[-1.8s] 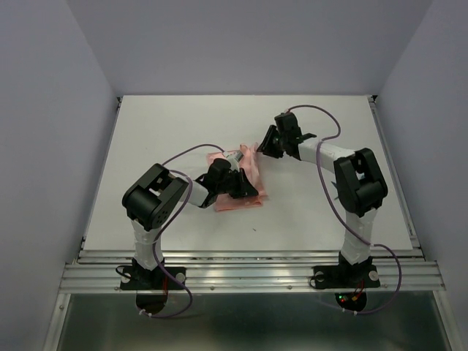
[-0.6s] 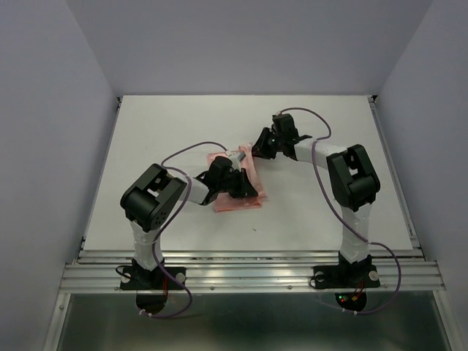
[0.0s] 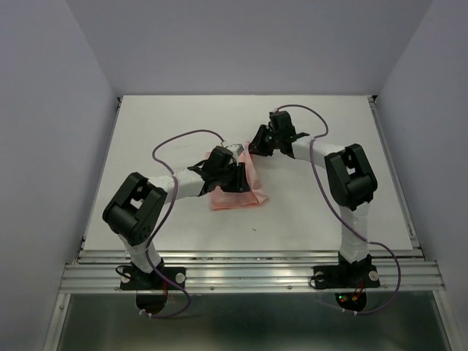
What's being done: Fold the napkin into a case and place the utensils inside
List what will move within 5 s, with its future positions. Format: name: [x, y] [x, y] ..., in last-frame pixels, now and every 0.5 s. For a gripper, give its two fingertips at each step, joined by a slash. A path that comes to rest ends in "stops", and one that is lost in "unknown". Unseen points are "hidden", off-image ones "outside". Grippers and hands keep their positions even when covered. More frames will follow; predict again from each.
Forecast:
robot's left gripper: [242, 189]/[250, 189] [226, 165]/[226, 165] [231, 154]/[231, 154] [233, 153]/[233, 153] [238, 155]/[238, 155] [240, 152]/[240, 152] [242, 154]/[242, 154] [245, 153]/[245, 153] [242, 154]/[242, 154] [232, 155]/[232, 155] [220, 154]/[223, 154]
robot's right gripper: [245, 151]/[247, 152] [245, 152]/[247, 153] [244, 153]/[246, 154] [244, 153]/[246, 154] [244, 153]/[246, 155] [245, 154]/[247, 155] [244, 152]/[246, 153] [240, 150]/[242, 151] [238, 151]/[240, 152] [235, 155]/[238, 156] [237, 155]/[239, 155]

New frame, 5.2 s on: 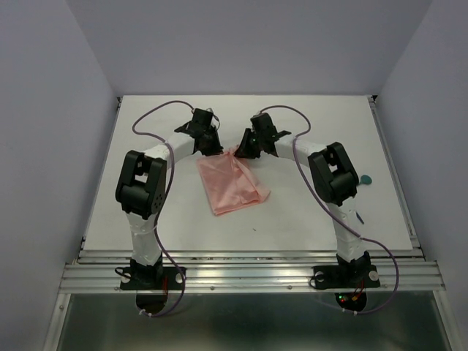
robot's left gripper: [220, 153]/[222, 152] [219, 153]/[230, 149] [220, 153]/[231, 150] [223, 157]/[226, 156] [226, 154]/[226, 154] [227, 152]/[227, 152] [228, 153]/[228, 153] [228, 153]/[228, 153] [228, 154]/[228, 154] [229, 153]/[229, 153] [233, 149]/[233, 149]
robot's right gripper: [236, 155]/[238, 156] [230, 155]/[231, 155] [229, 154]/[230, 154] [229, 154]/[231, 155] [233, 163]/[238, 164] [237, 173]/[244, 173] [238, 178]/[249, 178] [237, 185]/[247, 184] [230, 191]/[239, 189] [239, 184]/[245, 183] [247, 181]/[256, 181]

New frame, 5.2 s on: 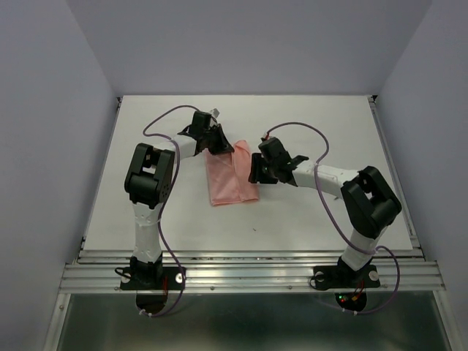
robot's left gripper: [233, 150]/[233, 150] [236, 147]/[236, 147] [238, 148]/[238, 148] [246, 150]/[246, 150] [247, 153]/[248, 152] [240, 151]/[245, 149] [236, 151]/[243, 150] [238, 150]/[239, 150] [234, 144]/[236, 143] [228, 145]/[228, 145] [228, 150]/[228, 150]
robot's right gripper: [248, 180]/[258, 180] [248, 192]/[252, 193] [251, 195]/[251, 195] [255, 200]/[255, 200] [256, 199]/[259, 199] [260, 177]/[272, 177] [251, 149]/[261, 150] [245, 143]/[255, 144] [242, 147]/[251, 147] [241, 141]/[249, 141] [245, 144]/[245, 144]

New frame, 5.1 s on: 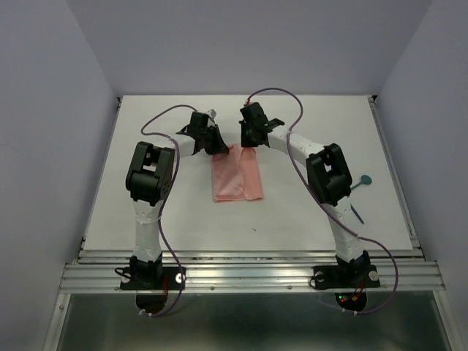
robot's left gripper: [228, 150]/[228, 150] [229, 150]/[229, 150] [229, 150]/[229, 150] [229, 150]/[229, 150] [230, 150]/[230, 150] [230, 151]/[230, 151] [230, 151]/[230, 151] [230, 151]/[230, 151] [227, 151]/[227, 151] [223, 158]/[223, 158] [225, 174]/[225, 174]
robot's right gripper: [245, 144]/[245, 144] [241, 142]/[241, 142] [236, 145]/[236, 145] [233, 149]/[238, 148] [233, 150]/[237, 150] [239, 148]/[239, 148] [244, 145]/[244, 145] [241, 147]/[241, 147] [237, 149]/[237, 149] [236, 151]/[236, 151] [237, 153]/[237, 153]

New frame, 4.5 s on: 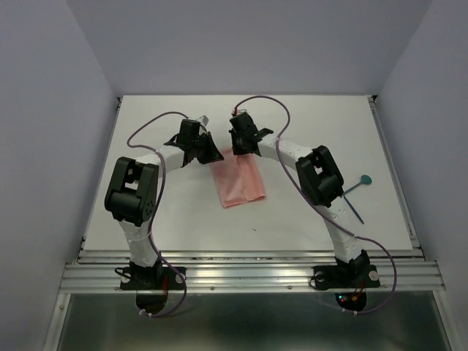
robot's left gripper: [223, 158]/[223, 158] [225, 174]/[225, 174] [226, 174]/[226, 174] [232, 171]/[232, 171] [246, 176]/[246, 176] [246, 178]/[246, 178] [246, 178]/[246, 178] [247, 178]/[247, 178] [246, 179]/[246, 179] [252, 149]/[252, 149] [249, 154]/[249, 154]
robot's right gripper: [236, 151]/[236, 151] [237, 153]/[237, 153] [239, 155]/[239, 155] [240, 154]/[240, 154] [239, 155]/[239, 155] [235, 156]/[244, 155] [247, 153]/[253, 153] [258, 180]/[258, 180] [254, 189]/[254, 189] stops

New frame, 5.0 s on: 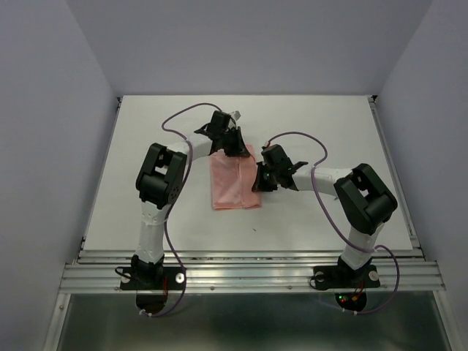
robot's left gripper: [249, 154]/[249, 154] [238, 152]/[238, 152] [239, 154]/[239, 154] [238, 154]/[238, 154] [238, 154]/[238, 154] [240, 155]/[240, 155] [241, 149]/[241, 149] [239, 151]/[239, 151] [238, 152]/[238, 152] [238, 151]/[238, 151] [233, 145]/[237, 144]
robot's right gripper: [253, 189]/[253, 189] [253, 189]/[253, 189] [250, 173]/[250, 173] [248, 150]/[248, 150] [247, 151]/[247, 151] [247, 150]/[247, 150] [246, 150]/[246, 150] [247, 151]/[247, 151] [251, 148]/[251, 148] [250, 154]/[250, 154] [250, 154]/[250, 154]

